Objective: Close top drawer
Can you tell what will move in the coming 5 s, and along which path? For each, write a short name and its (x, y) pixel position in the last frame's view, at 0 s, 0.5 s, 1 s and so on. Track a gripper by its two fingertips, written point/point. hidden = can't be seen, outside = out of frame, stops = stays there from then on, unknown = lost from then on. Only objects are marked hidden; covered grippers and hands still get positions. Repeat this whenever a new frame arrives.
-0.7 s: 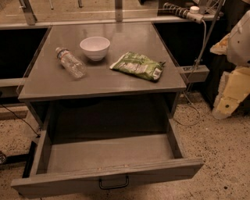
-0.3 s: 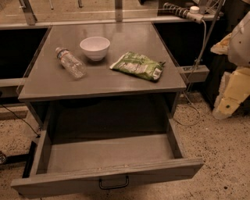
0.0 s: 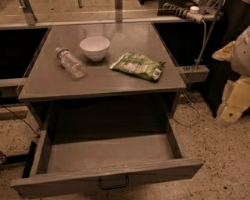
robot gripper with yellow fingers: (213, 57)/(221, 123) (209, 82)/(216, 141) (202, 109)/(208, 149) (194, 136)/(197, 151) (191, 146)/(194, 153) (175, 158)/(177, 165) (164, 169)/(165, 175) (156, 178)/(158, 184) (155, 180)/(158, 187) (155, 180)/(158, 187) (155, 173)/(157, 198)

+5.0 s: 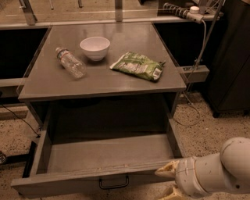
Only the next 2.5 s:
grey top drawer with black handle: (109, 145) (108, 132) (108, 124) (107, 120) (107, 117) (107, 116)
robot gripper with yellow fingers: (155, 173)/(157, 198) (152, 152)/(155, 197) (147, 145)/(149, 175) (143, 140)/(144, 147) (144, 134)/(145, 137) (144, 133)/(145, 137)

